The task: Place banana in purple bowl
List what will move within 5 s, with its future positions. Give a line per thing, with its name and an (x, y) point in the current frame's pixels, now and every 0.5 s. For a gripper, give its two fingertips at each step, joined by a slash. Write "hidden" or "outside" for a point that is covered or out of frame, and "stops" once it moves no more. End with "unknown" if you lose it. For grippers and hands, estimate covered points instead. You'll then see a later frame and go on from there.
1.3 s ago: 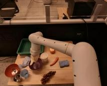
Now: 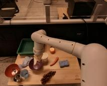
peeled banana: (36, 60) (38, 66) stops
robot gripper: (38, 61)/(40, 61) (33, 64)/(42, 57) (32, 63)/(44, 56) stops

